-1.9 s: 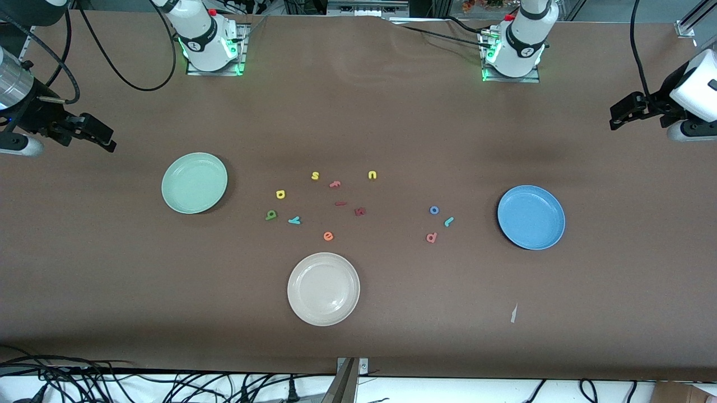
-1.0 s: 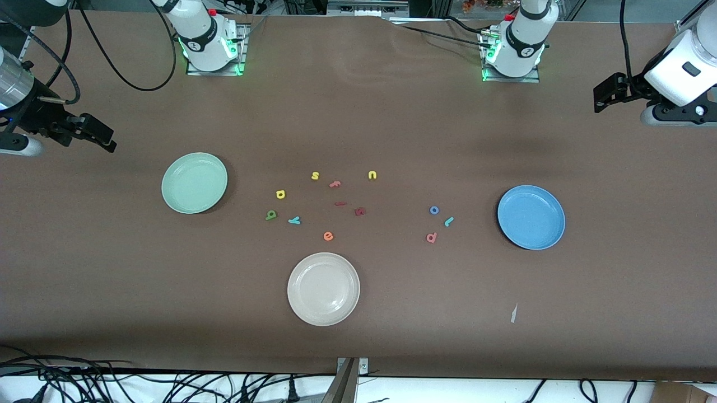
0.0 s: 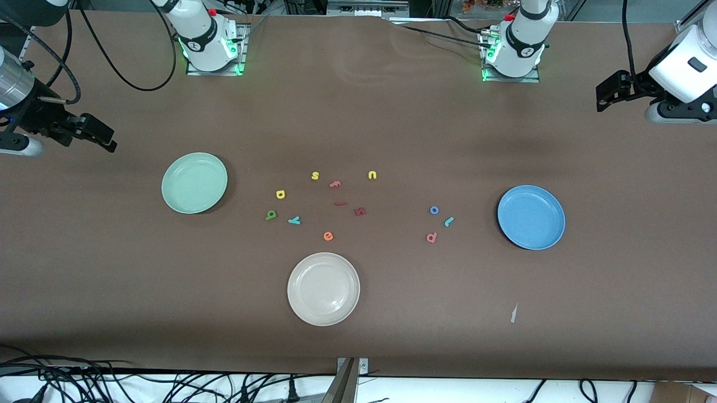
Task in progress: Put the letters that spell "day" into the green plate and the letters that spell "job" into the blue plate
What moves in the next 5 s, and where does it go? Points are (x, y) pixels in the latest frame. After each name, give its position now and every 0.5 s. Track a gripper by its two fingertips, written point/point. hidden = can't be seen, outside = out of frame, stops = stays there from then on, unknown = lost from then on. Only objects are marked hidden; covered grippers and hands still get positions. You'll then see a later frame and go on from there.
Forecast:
robot's left gripper: (599, 108)/(648, 109) (599, 109)/(648, 110) (600, 110)/(649, 111) (600, 112)/(649, 113) (603, 113)/(651, 113) (606, 113)/(654, 113) (606, 113)/(654, 113) (606, 113)/(653, 113) (605, 113)/(653, 113) (590, 113)/(636, 117) (551, 131)/(593, 138)
robot's right gripper: (72, 143)/(112, 149) (72, 143)/(112, 149) (72, 143)/(113, 149) (72, 143)/(113, 149) (74, 141)/(115, 146) (74, 141)/(115, 146) (76, 140)/(116, 146) (127, 141)/(165, 143) (206, 177)/(240, 176) (259, 196)/(288, 201) (265, 194)/(289, 198)

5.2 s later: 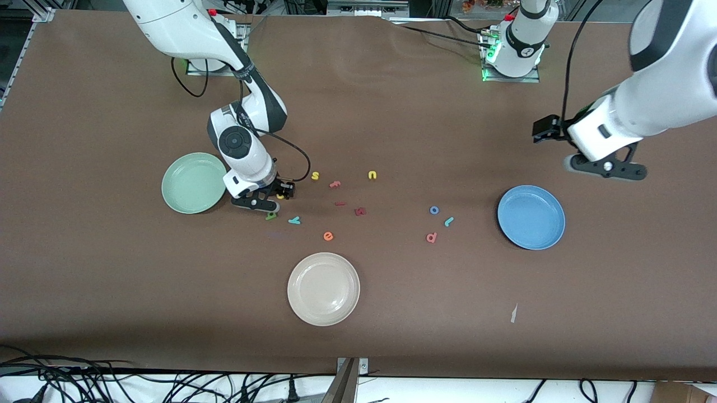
yellow letter with a loop: (280, 194) hidden hidden hidden hidden hidden (195, 188) (195, 188) (195, 188) hidden hidden
robot's left gripper: (535, 139)/(576, 147) (505, 161)/(543, 170) (487, 191)/(520, 199) (462, 205)/(493, 213) (441, 214)/(469, 222) (436, 218)/(458, 226) (439, 218)/(459, 226) (442, 219)/(453, 224) (447, 222)/(451, 224) (499, 221)/(503, 222) (516, 205)/(525, 208)
robot's right gripper: (268, 194)/(286, 197) (273, 195)/(281, 196) (229, 194)/(238, 195) (186, 186)/(196, 187) (191, 190)/(220, 192) (238, 208)/(263, 222) (261, 209)/(278, 225) (268, 215)/(273, 221) (248, 214)/(255, 219) (192, 196)/(200, 199) (191, 186)/(217, 193)

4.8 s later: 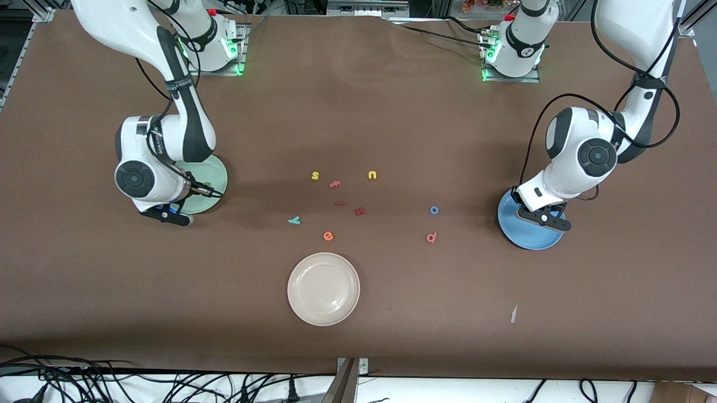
teal letter y: (295, 221) (295, 221) (295, 221) (296, 216) hidden hidden hidden hidden hidden hidden (188, 169)
blue letter o: (434, 209) (434, 209) (434, 209) hidden hidden hidden hidden hidden hidden hidden (527, 227)
robot's left gripper: (519, 208)/(523, 209) (506, 205)/(524, 212) (458, 203)/(477, 211) (432, 207)/(450, 215) (422, 206)/(439, 214) (423, 206)/(439, 214) (427, 209)/(435, 213) (473, 227)/(482, 230) (525, 221)/(535, 226) (512, 217)/(531, 228) (449, 213)/(468, 224)
robot's right gripper: (187, 184)/(205, 189) (221, 198)/(248, 210) (269, 211)/(290, 227) (276, 215)/(291, 228) (287, 214)/(301, 227) (295, 216)/(303, 223) (296, 217)/(301, 220) (285, 216)/(289, 219) (238, 213)/(243, 215) (184, 189)/(190, 190) (165, 175)/(190, 179)

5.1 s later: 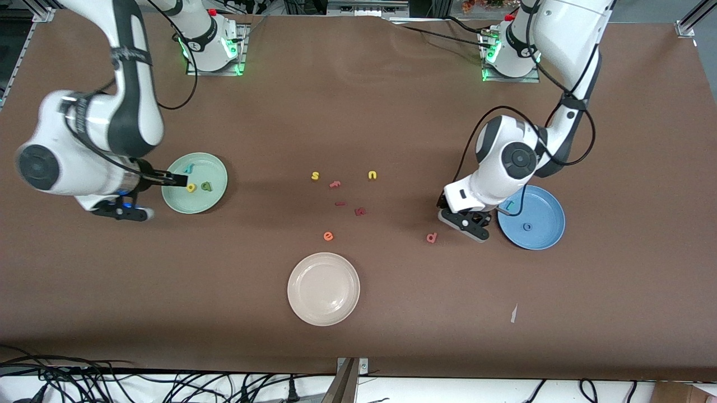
pink letter b: (431, 237) (431, 237) hidden hidden hidden hidden hidden hidden (524, 213) stops
robot's left gripper: (441, 214)/(459, 225) (427, 229)/(445, 240) (415, 228)/(433, 238) (416, 230)/(434, 240) (416, 231)/(434, 241) (422, 236)/(429, 240) (463, 241)/(471, 245) (521, 215)/(530, 219) (531, 202)/(553, 213) (560, 186)/(593, 199) (609, 137)/(651, 152)
robot's right gripper: (152, 175)/(184, 180) (107, 170)/(148, 174) (104, 167)/(146, 169) (80, 161)/(121, 162) (61, 143)/(104, 145) stops

